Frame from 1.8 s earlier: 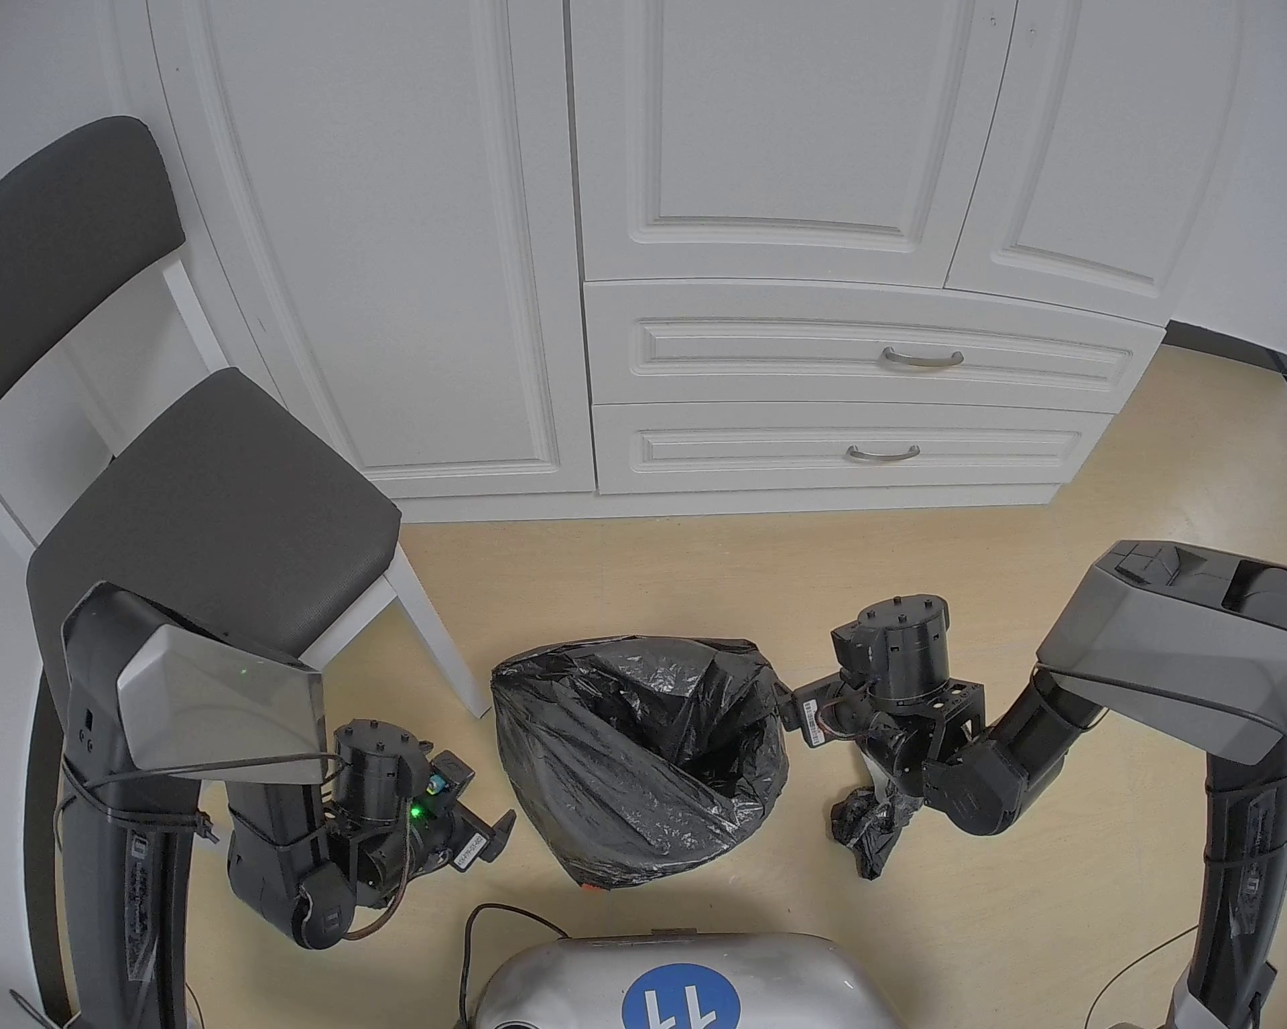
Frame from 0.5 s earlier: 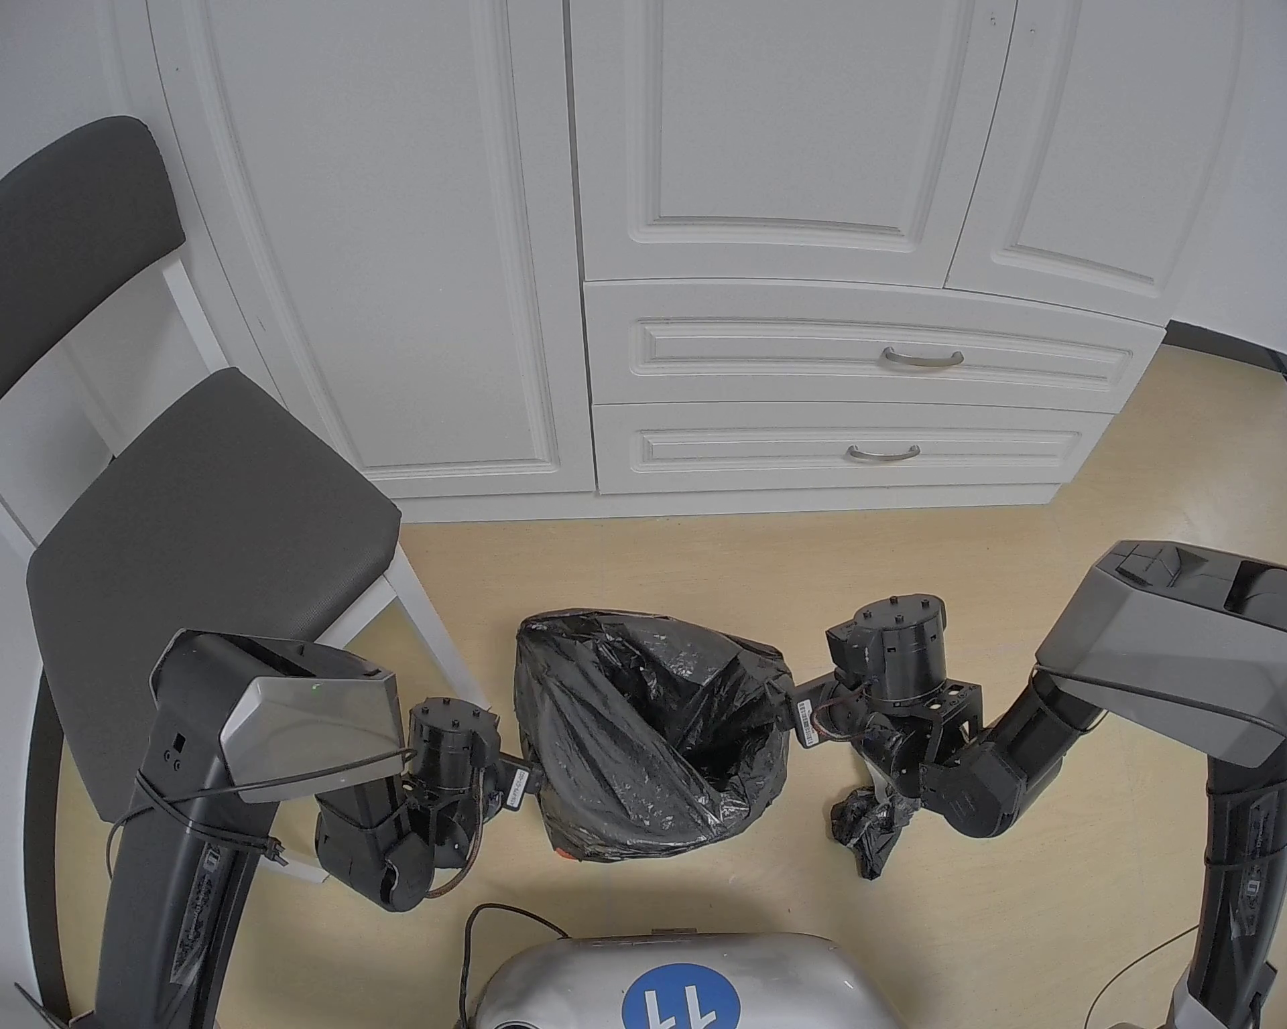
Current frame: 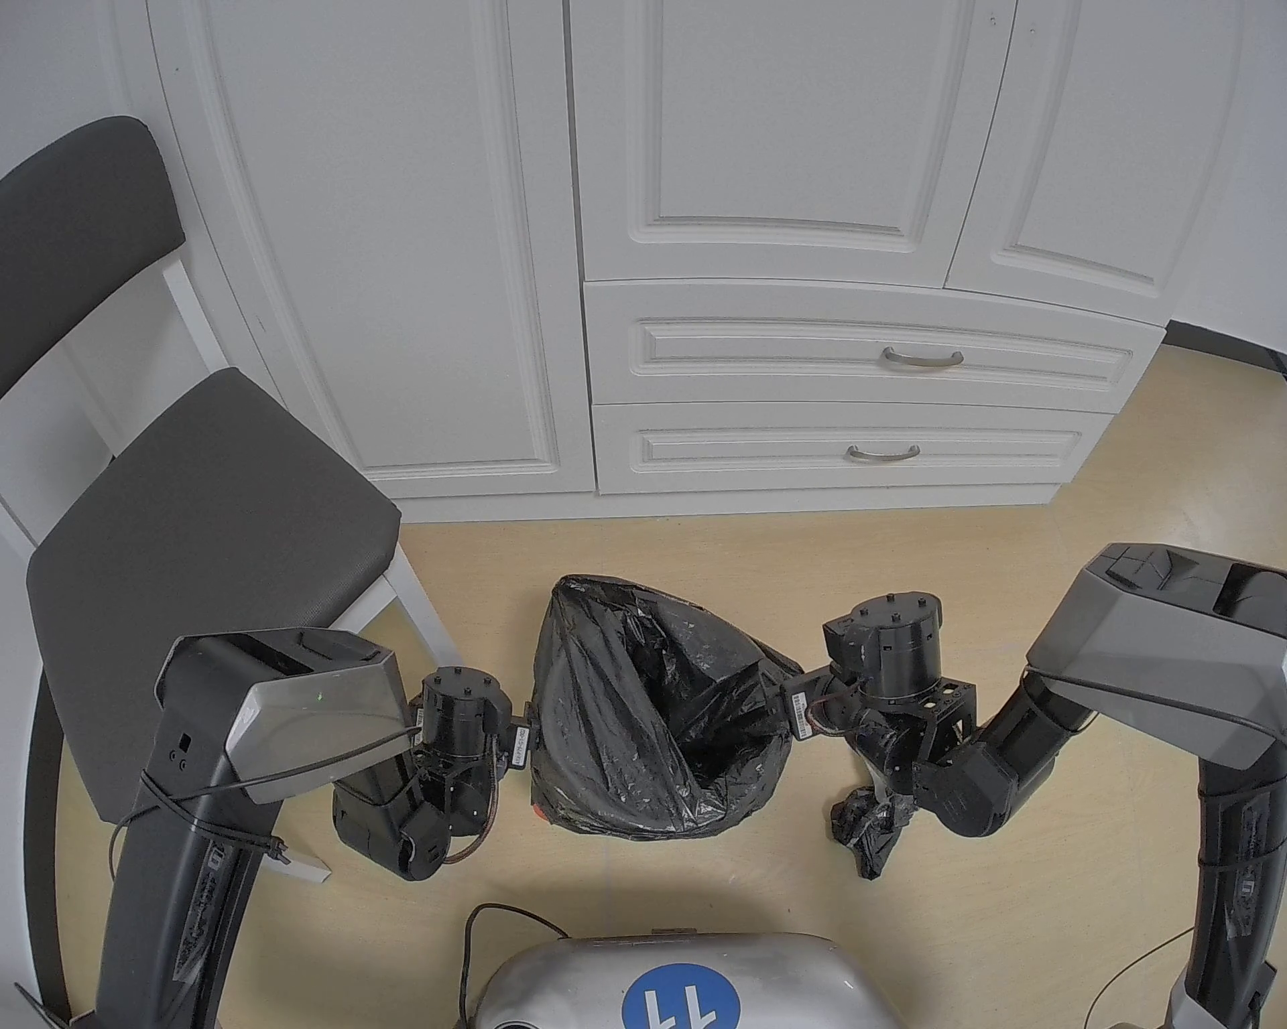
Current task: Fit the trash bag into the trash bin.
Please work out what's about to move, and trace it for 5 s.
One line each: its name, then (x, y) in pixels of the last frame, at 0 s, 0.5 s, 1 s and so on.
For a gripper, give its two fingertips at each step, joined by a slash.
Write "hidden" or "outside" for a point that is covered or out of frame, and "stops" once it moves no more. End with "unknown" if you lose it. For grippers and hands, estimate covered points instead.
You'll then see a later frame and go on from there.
robot's left gripper: (437, 691)/(525, 708) (406, 718)/(492, 753) (414, 689)/(501, 741) (415, 682)/(505, 736) stops
robot's right gripper: (768, 673)/(861, 638) (715, 682)/(810, 648) (594, 710)/(695, 663) (581, 723)/(675, 679) (556, 723)/(651, 708) (608, 707)/(629, 705) (581, 711)/(586, 710) (549, 723)/(592, 715) (575, 718)/(668, 704) (610, 717)/(615, 716) (563, 738)/(568, 737)

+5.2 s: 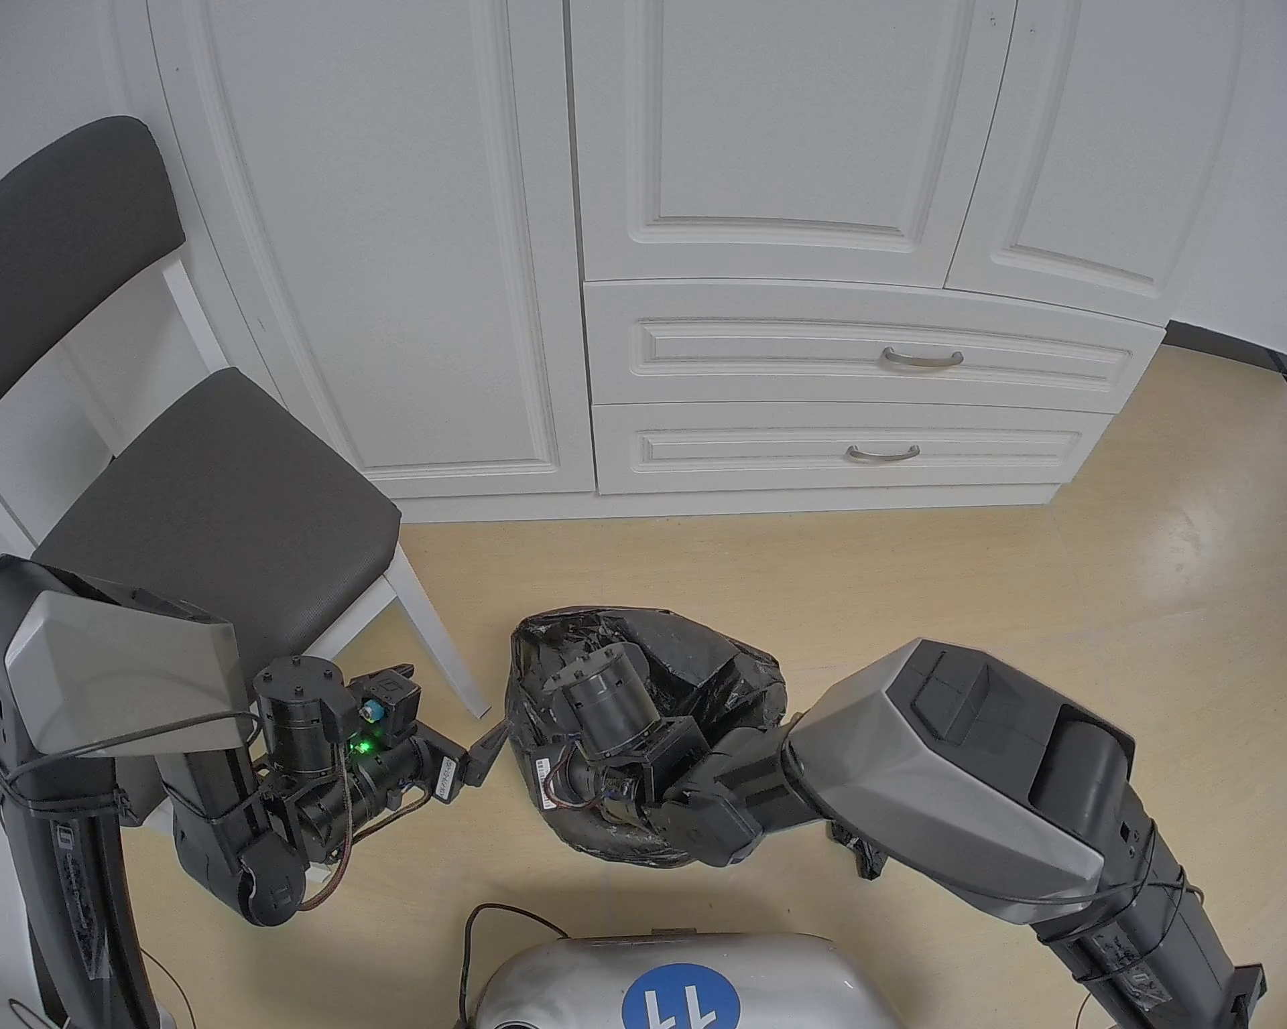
robot's right gripper: (554, 752)/(559, 751) (523, 774)/(528, 773) (511, 811)/(522, 807) (474, 789)/(576, 760) (625, 684)/(725, 639) (677, 692)/(763, 646) (704, 640)/(791, 603) (731, 602)/(820, 568) (753, 595)/(840, 565) (769, 602)/(853, 574) (770, 594)/(857, 566)

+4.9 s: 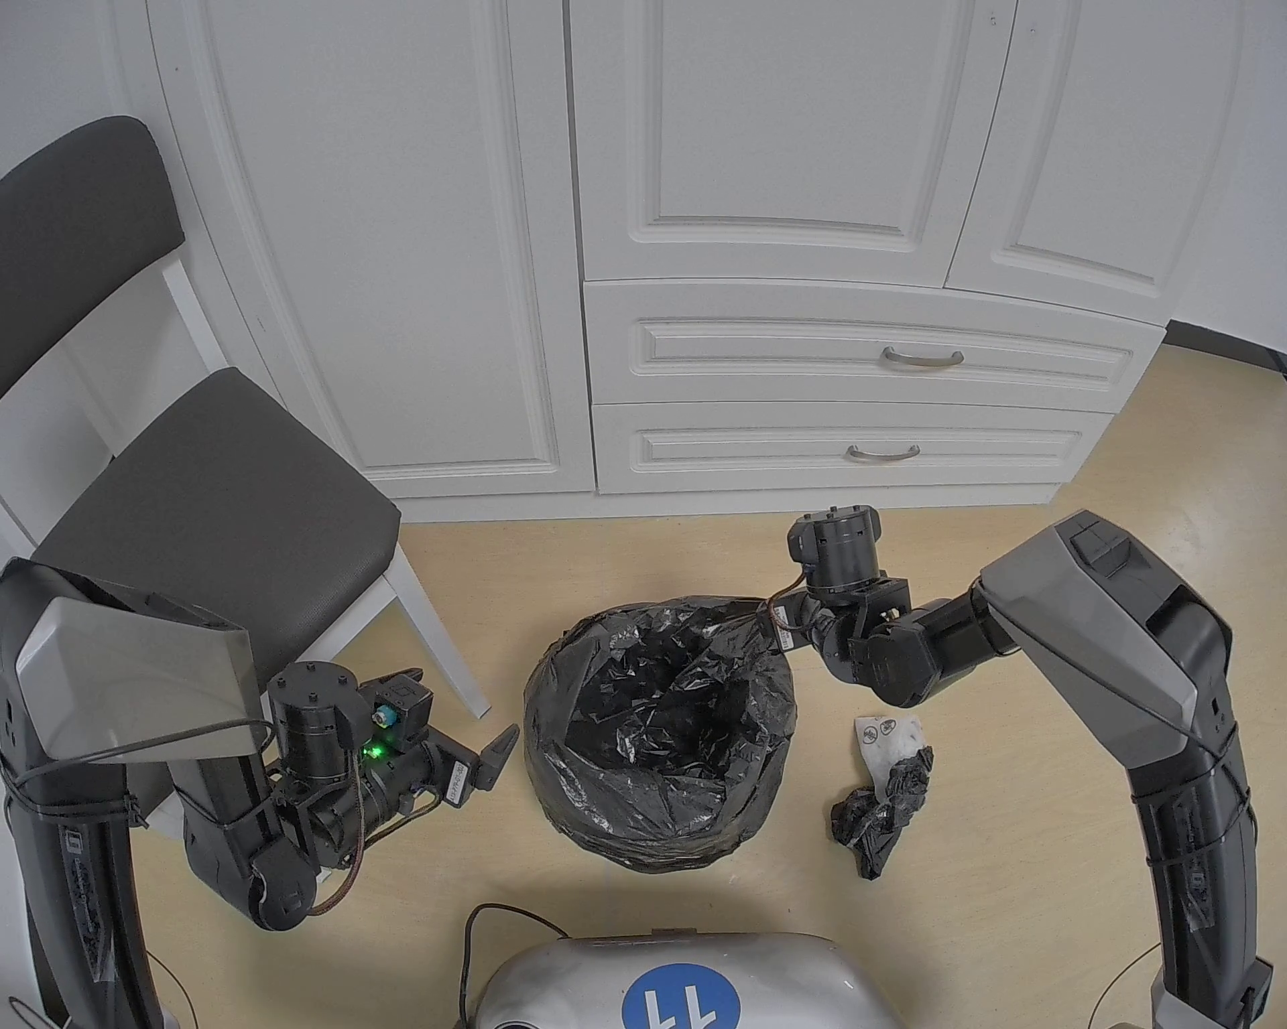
robot's left gripper: (420, 677)/(511, 731) (460, 686)/(555, 731) (459, 696)/(552, 729) (450, 715)/(537, 739) (469, 720)/(557, 743) (483, 691)/(579, 718) (445, 673)/(545, 695) (432, 664)/(535, 687) stops
robot's right gripper: (770, 602)/(855, 575) (791, 590)/(889, 570) (803, 615)/(901, 607) (826, 644)/(919, 642) (839, 632)/(932, 631) (787, 679)/(878, 667) (728, 659)/(820, 637) (709, 681)/(800, 658) (778, 703)/(864, 662) (816, 676)/(902, 631) (823, 688)/(906, 644)

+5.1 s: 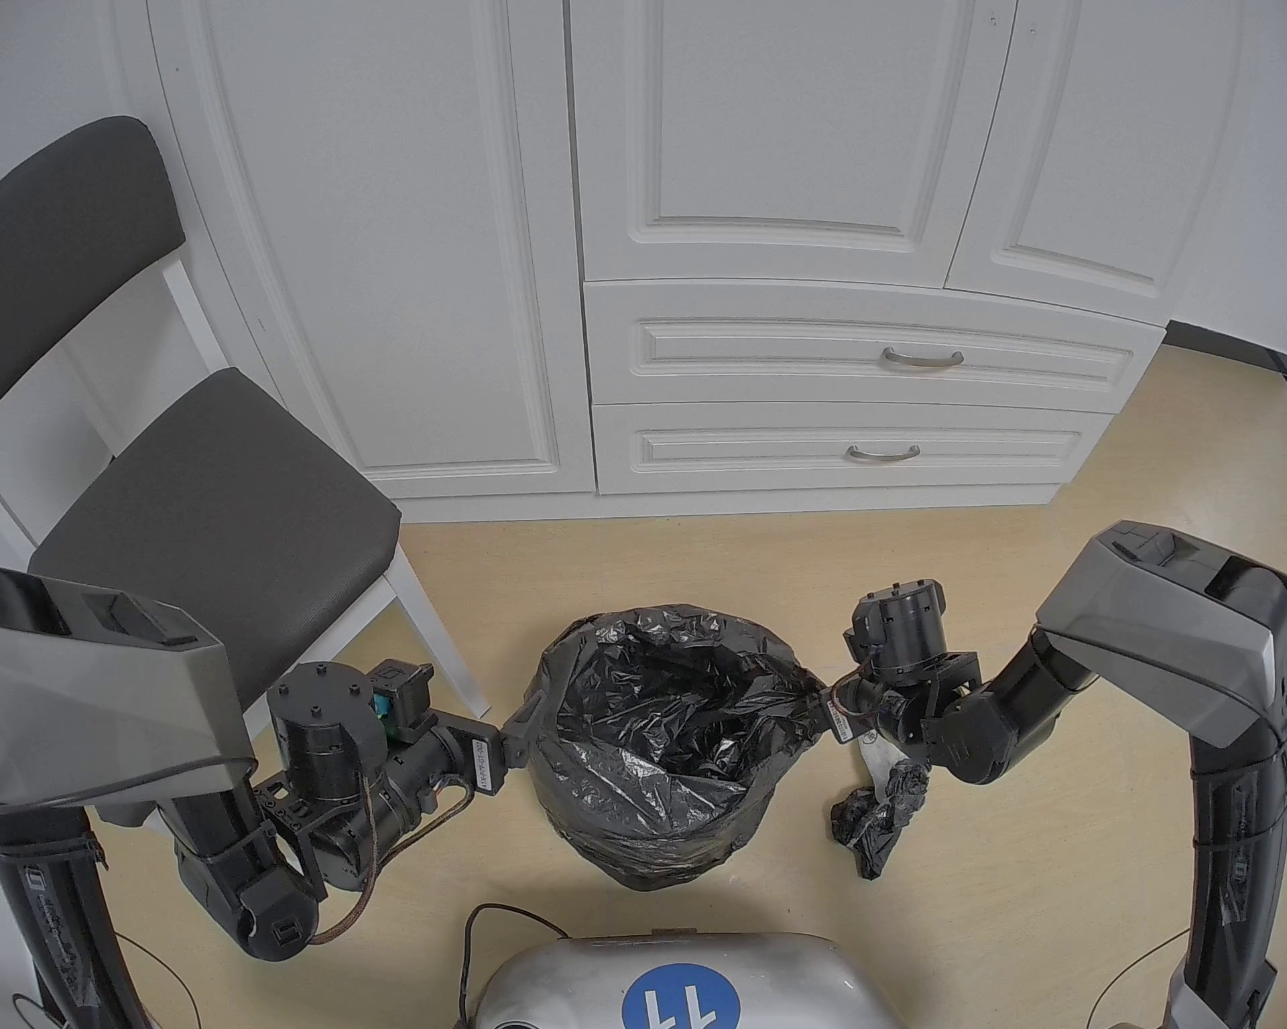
robot's left gripper: (431, 673)/(537, 700) (431, 678)/(538, 704) (421, 684)/(528, 711) (418, 679)/(527, 708) (413, 683)/(523, 711) (407, 677)/(520, 708) (404, 668)/(517, 696) (465, 671)/(565, 689) (417, 719)/(510, 734) (465, 706)/(564, 717) (458, 721)/(556, 732)
robot's right gripper: (817, 695)/(899, 652) (801, 704)/(881, 667) (815, 680)/(900, 642) (824, 695)/(904, 657) (776, 723)/(853, 702) (793, 712)/(867, 699) (858, 703)/(938, 685) (880, 676)/(964, 656) (888, 679)/(972, 656) (884, 683)/(969, 659) (879, 695)/(963, 670)

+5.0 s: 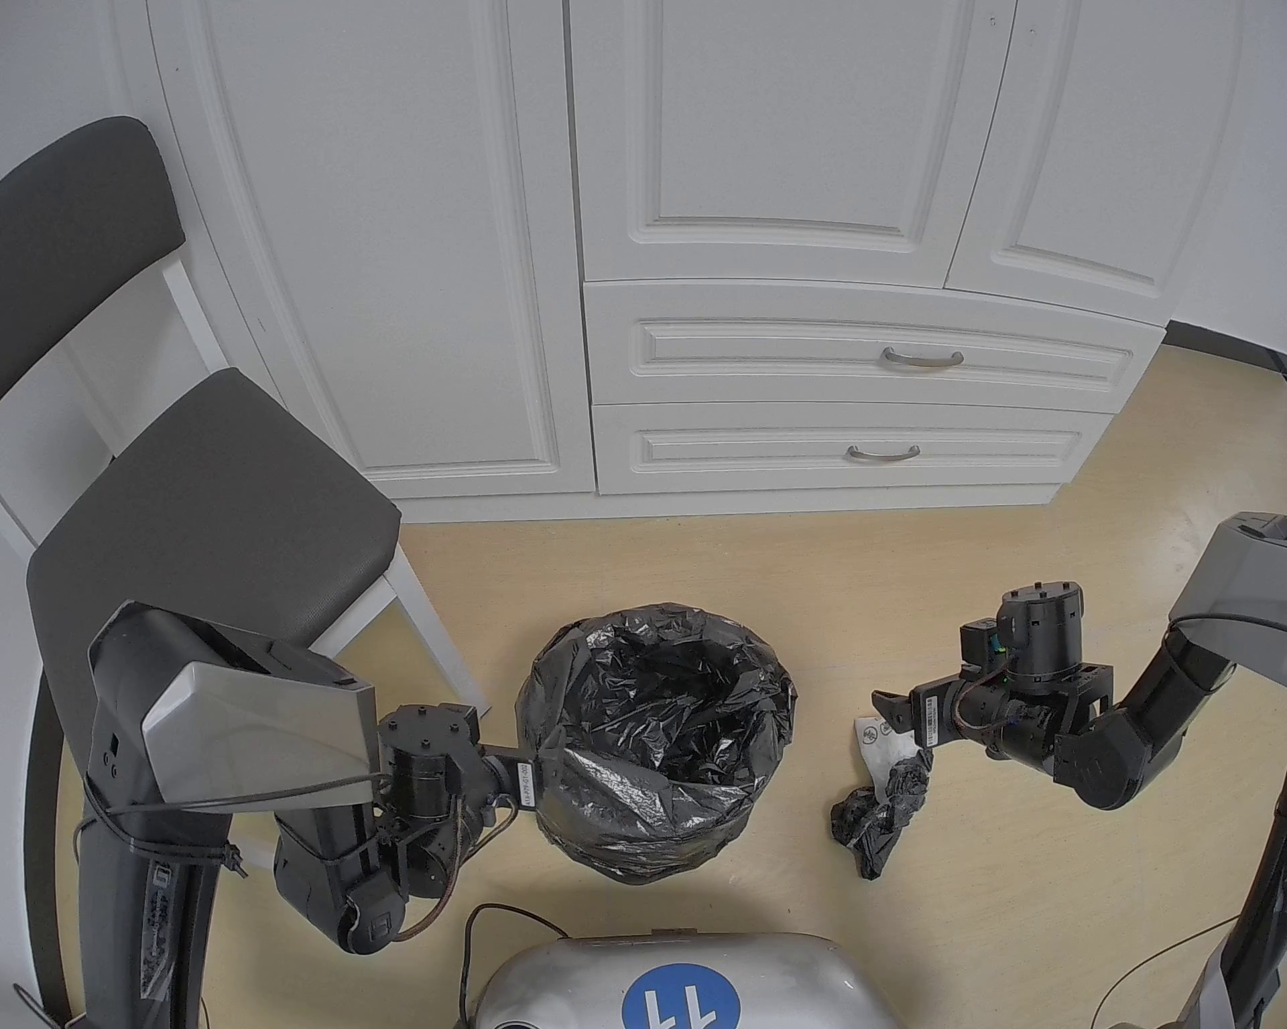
robot's left gripper: (458, 721)/(556, 732) (438, 751)/(530, 762) (433, 755)/(525, 765) (441, 730)/(538, 740) (458, 728)/(563, 747) (443, 696)/(557, 725) (406, 648)/(529, 682) (374, 600)/(504, 641) (352, 573)/(486, 617) stops
robot's right gripper: (879, 695)/(963, 670) (881, 698)/(964, 672) (883, 698)/(966, 672) (885, 690)/(969, 664) (900, 697)/(984, 663) (926, 710)/(1005, 680) (909, 684)/(979, 687) (873, 660)/(939, 674) (871, 736)/(936, 742) (871, 748)/(936, 752) (901, 751)/(907, 751)

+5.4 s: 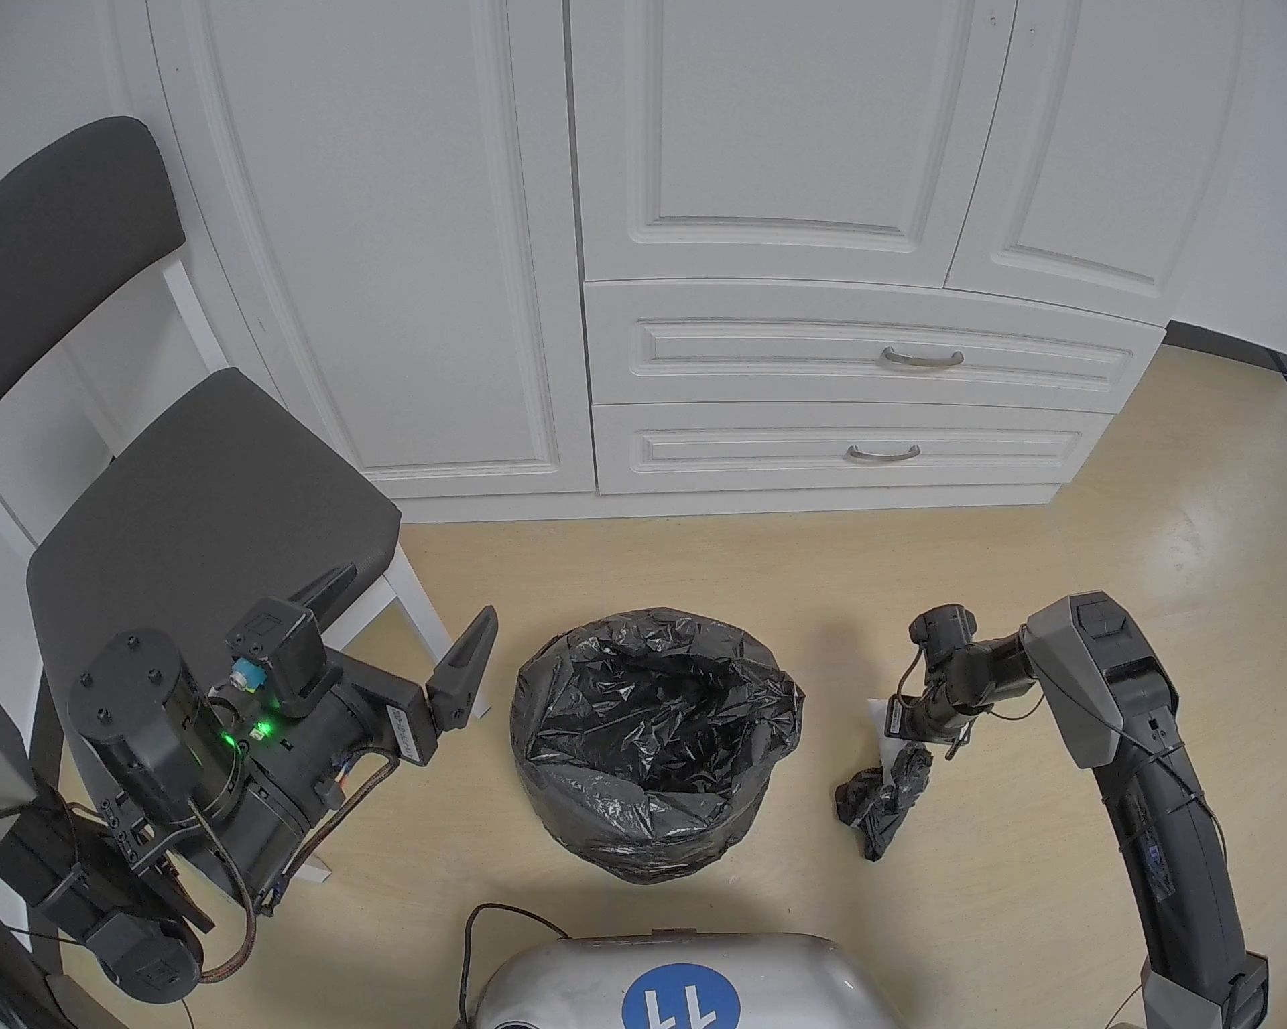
black bag roll with white wrapper: (887, 776) (871, 670) (883, 571) (891, 471) (866, 442) (814, 448) (732, 557) (682, 585) (634, 607) (618, 545) (602, 550)
robot's left gripper: (352, 574)/(486, 618) (338, 555)/(475, 600) (309, 511)/(454, 560) (289, 489)/(440, 546) (224, 450)/(369, 497) (160, 425)/(298, 461) (124, 415)/(256, 442) (80, 399)/(204, 412) stops
robot's right gripper: (906, 736)/(911, 736) (895, 646)/(900, 648) (913, 556)/(917, 558) (931, 445)/(936, 447) (905, 410)/(911, 410) (854, 407)/(862, 407) (767, 506)/(777, 503) (709, 601)/(718, 598) (660, 602)/(669, 601) (653, 523)/(661, 525) (633, 532)/(642, 534)

